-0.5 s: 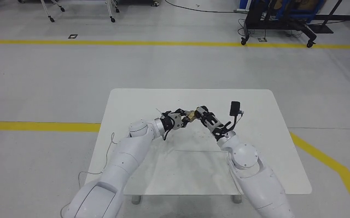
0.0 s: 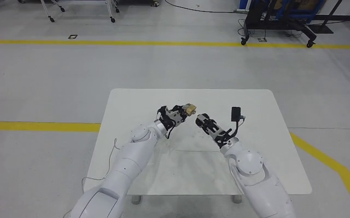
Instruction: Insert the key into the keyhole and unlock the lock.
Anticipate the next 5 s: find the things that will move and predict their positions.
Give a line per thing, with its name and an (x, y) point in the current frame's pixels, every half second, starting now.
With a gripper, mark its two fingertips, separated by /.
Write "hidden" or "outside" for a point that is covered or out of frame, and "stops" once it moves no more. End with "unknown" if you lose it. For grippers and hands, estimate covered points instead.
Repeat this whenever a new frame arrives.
small metal key: (194, 113) (195, 114) (196, 115) (196, 116) (195, 117) (193, 115) (189, 112) (192, 114) (193, 116) (192, 116) (191, 120)
robot's right gripper: (198, 114)/(198, 115) (194, 114)/(194, 119) (193, 117)/(193, 117) (197, 111)/(195, 120) (196, 112)/(194, 118) (195, 115)/(195, 116) (201, 107)/(197, 116) (193, 110)/(191, 119) (192, 113)/(192, 114) (196, 109)/(192, 118) (216, 101)/(208, 115)

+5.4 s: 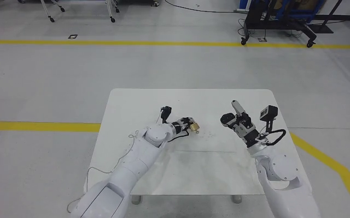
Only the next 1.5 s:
robot's left gripper: (193, 119)/(193, 119) (190, 131)/(201, 121) (184, 115)/(197, 100) (179, 102)/(186, 90)
robot's right gripper: (236, 100)/(224, 116) (236, 100)/(224, 116) (241, 98)/(226, 112) (266, 95)/(242, 105)

